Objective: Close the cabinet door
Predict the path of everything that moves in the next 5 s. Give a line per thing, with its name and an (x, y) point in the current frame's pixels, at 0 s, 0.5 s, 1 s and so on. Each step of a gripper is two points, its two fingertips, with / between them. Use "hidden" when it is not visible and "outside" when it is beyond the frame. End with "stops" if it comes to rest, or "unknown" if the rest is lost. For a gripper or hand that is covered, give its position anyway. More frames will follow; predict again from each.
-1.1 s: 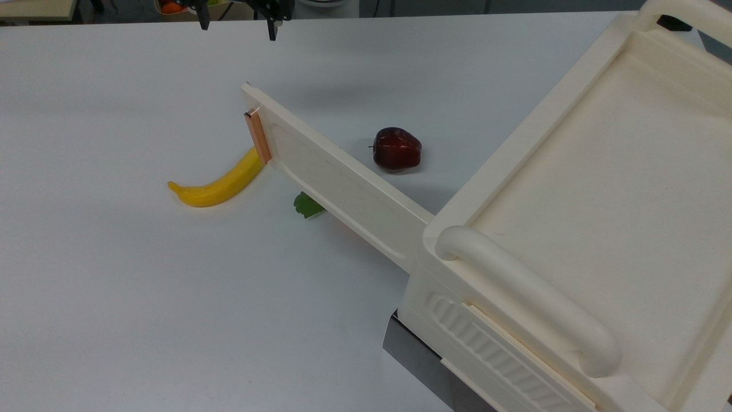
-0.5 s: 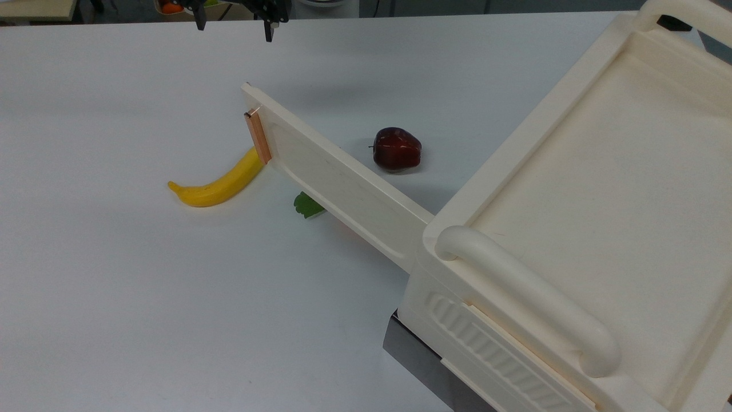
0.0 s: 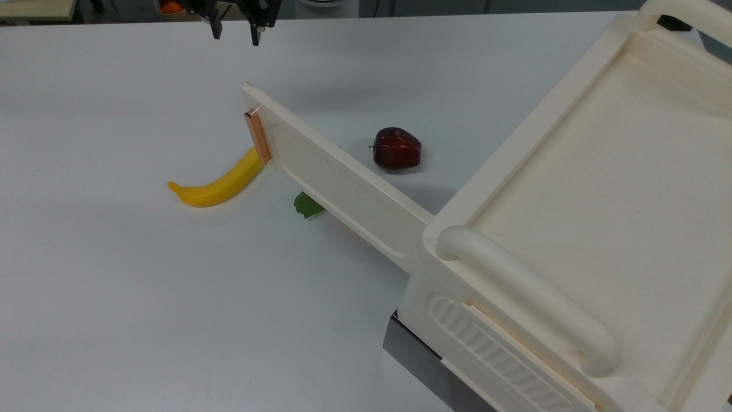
cream cabinet door with copper handle: (339, 182) (339, 182) (339, 182) (339, 182) (346, 178) (376, 164) (416, 152) (458, 154) (496, 163) (500, 166) hidden
gripper: (220, 37)/(259, 44) (238, 44)/(239, 44) (203, 50)/(203, 50) (181, 79)/(181, 79) (253, 125)/(254, 125) (320, 129)/(320, 129) (385, 118)/(385, 118) (464, 103)/(464, 103) (500, 101)/(501, 101) (533, 112)/(534, 112) (534, 115)/(535, 114)

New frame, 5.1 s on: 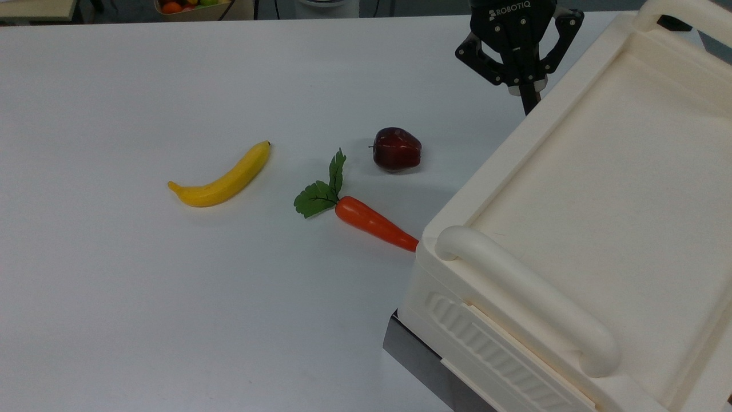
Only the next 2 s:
gripper: (534, 115)/(535, 115) (507, 125)/(507, 124) (369, 105)/(370, 105) (286, 55)/(286, 55) (260, 34)/(266, 35)

